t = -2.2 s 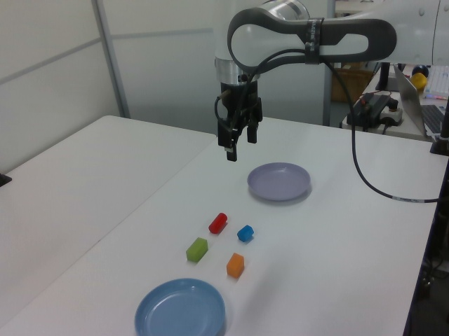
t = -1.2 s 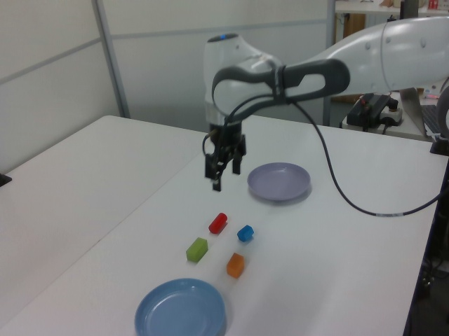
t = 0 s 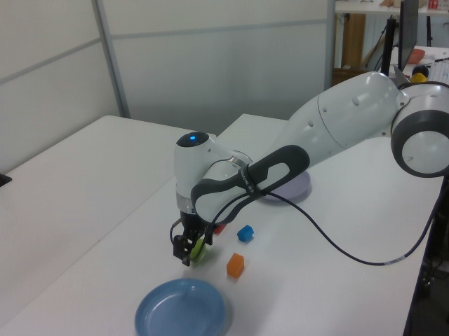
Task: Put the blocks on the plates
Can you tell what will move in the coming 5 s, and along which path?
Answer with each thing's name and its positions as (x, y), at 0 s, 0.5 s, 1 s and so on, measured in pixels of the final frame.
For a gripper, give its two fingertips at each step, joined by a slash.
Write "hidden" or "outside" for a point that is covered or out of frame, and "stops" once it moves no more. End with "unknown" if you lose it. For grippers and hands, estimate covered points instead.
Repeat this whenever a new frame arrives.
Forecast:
green block: (197, 250) (196, 249) (196, 246) (190, 260) (183, 287) (180, 306) (178, 308) stops
gripper: (209, 244)/(188, 264) (205, 240)/(186, 257) (204, 242)/(189, 257) (200, 232)/(184, 247) (190, 279)/(176, 302) (183, 291)/(168, 318) (188, 255)/(169, 282) (214, 200)/(191, 222) (240, 219)/(222, 240) (247, 239)/(237, 262) (241, 249)/(230, 271)

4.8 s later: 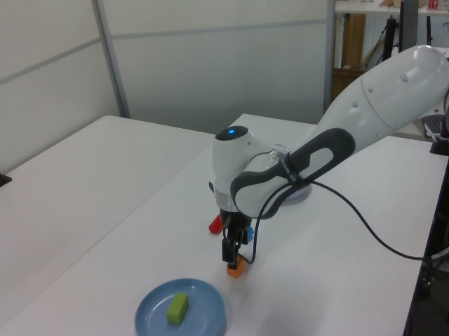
orange block: (236, 265) (236, 263) (239, 265) (243, 264) (243, 266) (225, 262) (204, 301) (196, 321) stops
gripper: (244, 244)/(233, 267) (239, 253)/(230, 271) (240, 248)/(228, 271) (238, 253)/(229, 273) (236, 263)/(232, 271) (219, 251)/(214, 260) (193, 296)/(188, 308) (188, 313)/(184, 327) (199, 249)/(186, 276) (231, 210)/(217, 230) (223, 219)/(210, 238)

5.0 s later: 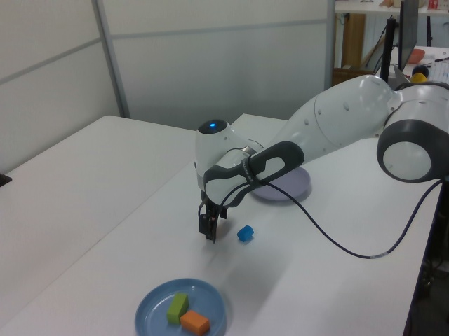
red cylinder block: (212, 223) (209, 223) (209, 220) (209, 218) (208, 217) (213, 213) (211, 213) (216, 208) (235, 183) (268, 183) (273, 185)
gripper: (223, 219)/(210, 238) (218, 222)/(211, 232) (217, 220)/(209, 232) (217, 220)/(197, 230) (229, 218)/(207, 226) (232, 216)/(204, 222) (227, 215)/(204, 218) (219, 215)/(203, 216) (235, 187)/(225, 189) (278, 172)/(269, 174) (276, 184)/(267, 187)

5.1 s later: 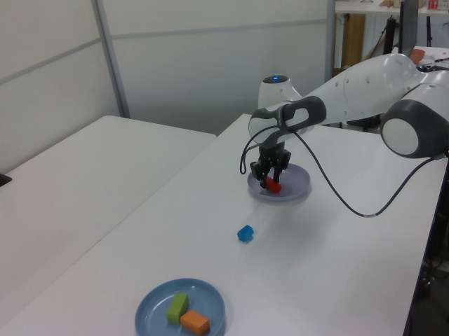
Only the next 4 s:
blue block: (246, 233) (246, 233) (246, 233) (246, 233) (256, 215) (277, 179) (287, 183) (291, 189) (290, 188)
gripper: (276, 182)/(265, 187) (275, 172)/(257, 183) (259, 220)/(240, 235) (253, 226)/(239, 237) (253, 218)/(245, 225) (281, 177)/(275, 183) (288, 175)/(281, 182) (282, 167)/(265, 181) (260, 159)/(240, 176)

